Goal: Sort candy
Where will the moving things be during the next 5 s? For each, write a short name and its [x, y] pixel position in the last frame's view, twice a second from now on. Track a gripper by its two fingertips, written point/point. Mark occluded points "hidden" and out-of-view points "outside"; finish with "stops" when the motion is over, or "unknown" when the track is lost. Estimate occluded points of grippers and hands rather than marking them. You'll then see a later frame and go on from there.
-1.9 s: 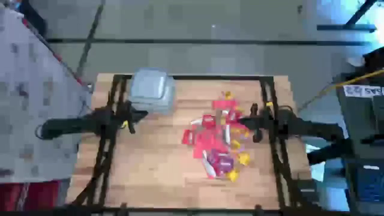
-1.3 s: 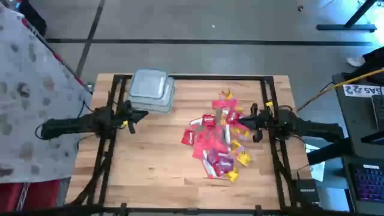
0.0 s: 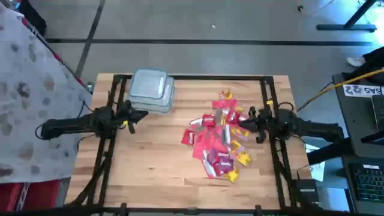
blue-rimmed container lid: [149, 83] [149, 83] [149, 83] [149, 83] [149, 83] [149, 83] [149, 84] [148, 84] [152, 80] [149, 81] [156, 67]
clear plastic container base: [149, 86] [149, 86] [149, 86] [149, 86] [149, 86] [149, 86] [149, 86] [149, 86] [152, 82] [149, 84] [157, 70]
robot's right gripper: [238, 125]/[238, 125] [238, 127]/[238, 127] [234, 120]/[233, 116] [192, 116]/[190, 110] [169, 105]/[166, 97] [165, 101]/[161, 90] [161, 101]/[158, 92] [159, 99]/[157, 93] [159, 96]/[158, 94] [156, 98]/[155, 95] [157, 87]/[157, 84]

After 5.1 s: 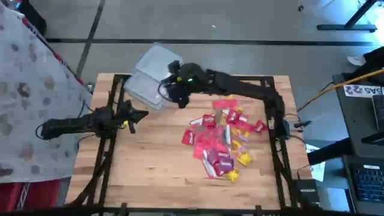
blue-rimmed container lid: [158, 63] [187, 100] [179, 158] [170, 157] [170, 160] [170, 160] [170, 160] [171, 160] [171, 160] [173, 161] [175, 162]
clear plastic container base: [159, 66] [187, 103] [179, 160] [171, 158] [170, 160] [170, 160] [170, 160] [171, 160] [172, 160] [173, 161] [175, 162]
robot's left gripper: [148, 113]/[148, 113] [148, 113]/[148, 113] [148, 113]/[148, 113] [148, 113]/[148, 113] [148, 113]/[148, 113] [148, 112]/[148, 112] [147, 121]/[147, 121] [158, 139]/[158, 139] [162, 164]/[162, 164] [164, 150]/[164, 150] [177, 157]/[177, 157]
robot's right gripper: [164, 84]/[163, 81] [202, 120]/[201, 117] [194, 177]/[192, 174] [183, 174]/[182, 172] [185, 179]/[181, 175] [185, 176]/[181, 168] [203, 172]/[200, 165] [181, 145]/[181, 137] [181, 153]/[180, 146] [186, 172]/[183, 164] [197, 185]/[196, 178]

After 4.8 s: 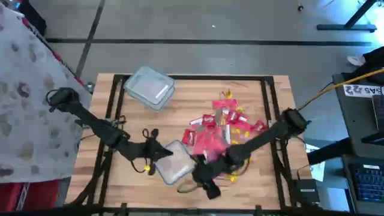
blue-rimmed container lid: [174, 162] [175, 161] [176, 161] [173, 158] [171, 160] [171, 160] [170, 160] [173, 157] [177, 152] [180, 151] [182, 153]
clear plastic container base: [174, 162] [175, 161] [176, 161] [173, 158] [171, 160] [171, 160] [170, 160] [173, 158] [177, 153] [180, 152] [182, 154]
robot's left gripper: [174, 155]/[174, 155] [178, 158]/[178, 158] [178, 158]/[178, 158] [177, 157]/[177, 157] [176, 158]/[176, 158] [176, 155]/[176, 155] [177, 154]/[177, 154] [178, 153]/[178, 153] [182, 142]/[182, 142] [179, 146]/[179, 146] [180, 149]/[180, 149]
robot's right gripper: [195, 186]/[193, 178] [193, 175]/[193, 169] [188, 173]/[188, 166] [185, 168]/[186, 161] [187, 164]/[187, 157] [185, 168]/[185, 162] [190, 183]/[187, 176] [192, 184]/[189, 178] [181, 188]/[180, 180] [193, 173]/[194, 165] [200, 169]/[202, 162]

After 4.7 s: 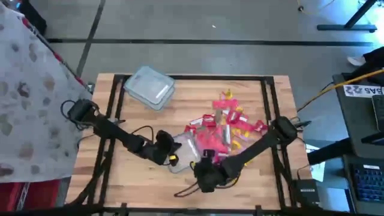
robot's left gripper: [180, 148]/[180, 148] [181, 149]/[181, 149] [186, 153]/[186, 153] [186, 156]/[186, 156] [186, 156]/[186, 156] [186, 156]/[186, 156] [186, 158]/[186, 158] [186, 153]/[186, 153] [184, 150]/[184, 150] [183, 151]/[183, 151] [180, 149]/[180, 149]
robot's right gripper: [198, 170]/[199, 163] [197, 172]/[199, 165] [196, 171]/[197, 164] [194, 170]/[195, 163] [196, 180]/[196, 172] [202, 175]/[201, 167] [206, 138]/[208, 131] [200, 184]/[197, 176] [192, 177]/[191, 169] [198, 168]/[198, 160] [196, 163]/[196, 156]

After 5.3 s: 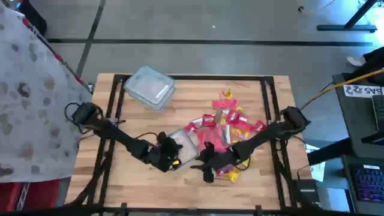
blue-rimmed container lid: [179, 148] [179, 148] [179, 150] [178, 149] [178, 151] [178, 155] [177, 155] [177, 153] [177, 151] [176, 146] [175, 142]
robot's left gripper: [180, 149]/[180, 149] [180, 149]/[180, 149] [181, 150]/[181, 150] [180, 150]/[180, 150] [180, 151]/[180, 151] [177, 147]/[177, 147] [183, 150]/[183, 150] [179, 147]/[179, 147] [178, 146]/[178, 146] [178, 142]/[178, 142] [178, 140]/[178, 140]
robot's right gripper: [194, 166]/[195, 159] [189, 167]/[190, 161] [197, 177]/[196, 170] [193, 164]/[193, 157] [197, 133]/[200, 126] [200, 176]/[200, 168] [197, 172]/[197, 166] [193, 156]/[195, 149] [192, 163]/[193, 156] [189, 160]/[189, 153] [186, 162]/[186, 155]

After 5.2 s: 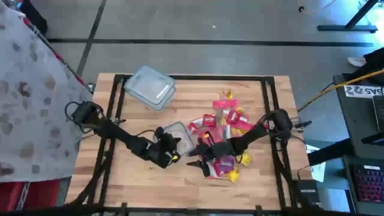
blue-rimmed container lid: [175, 142] [175, 142] [175, 152] [175, 149] [176, 149] [175, 147] [173, 144] [177, 133] [186, 117] [197, 101] [188, 103]
clear plastic container base: [175, 145] [176, 146] [175, 152] [175, 150] stops
robot's left gripper: [178, 140]/[178, 140] [179, 144]/[179, 144] [183, 150]/[183, 150] [177, 150]/[177, 150] [179, 152]/[179, 152] [179, 151]/[179, 151] [179, 148]/[179, 148] [169, 139]/[169, 139] [167, 141]/[167, 141] [170, 146]/[170, 146] [171, 145]/[171, 145]
robot's right gripper: [186, 165]/[185, 159] [195, 180]/[192, 173] [189, 178]/[185, 173] [184, 169]/[181, 165] [184, 167]/[181, 164] [181, 164]/[181, 164] [178, 159]/[178, 159] [180, 143]/[180, 143] [187, 110]/[187, 110] [192, 110]/[192, 110] [186, 117]/[186, 116]

